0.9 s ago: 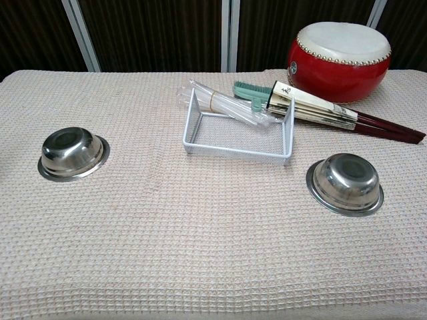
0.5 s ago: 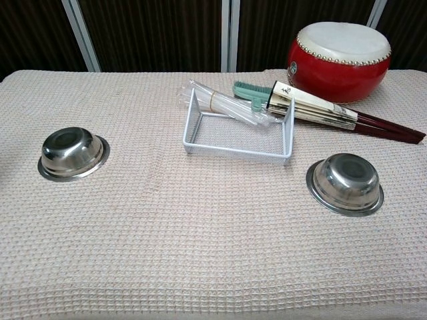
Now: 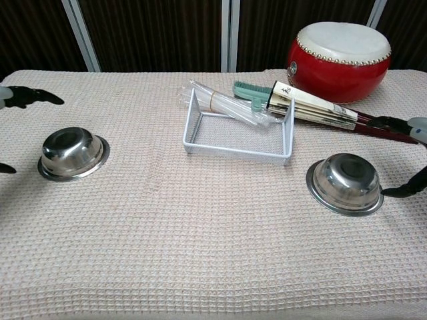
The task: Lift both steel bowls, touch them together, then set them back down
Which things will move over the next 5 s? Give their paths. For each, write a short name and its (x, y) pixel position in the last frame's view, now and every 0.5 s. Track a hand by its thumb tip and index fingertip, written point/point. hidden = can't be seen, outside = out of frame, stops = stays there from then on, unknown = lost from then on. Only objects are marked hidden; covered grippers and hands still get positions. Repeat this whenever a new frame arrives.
steel bowl: (73, 155) (73, 155) (73, 155) (73, 157) (78, 99) (120, 38) (164, 9) (181, 7) (177, 9) (110, 15) (38, 108)
steel bowl: (345, 185) (344, 185) (344, 185) (346, 181) (358, 140) (302, 57) (234, 11) (221, 10) (218, 10) (263, 22) (360, 116)
left robot hand: (15, 171)/(64, 103) (49, 175)/(100, 119) (55, 178)/(101, 133) (59, 177)/(102, 137) (68, 123)/(99, 73) (114, 46)/(129, 28) (169, 2)/(164, 0) (186, 1)/(181, 0) (185, 0)/(177, 0) (121, 11)/(110, 0) (33, 126)/(53, 83)
right robot hand: (382, 192)/(366, 123) (348, 203)/(328, 142) (342, 207)/(322, 149) (349, 201)/(327, 143) (364, 160)/(345, 106) (302, 60)/(296, 40) (231, 0)/(234, 0) (221, 0)/(222, 0) (222, 0)/(221, 0) (257, 5)/(264, 0) (361, 133)/(354, 79)

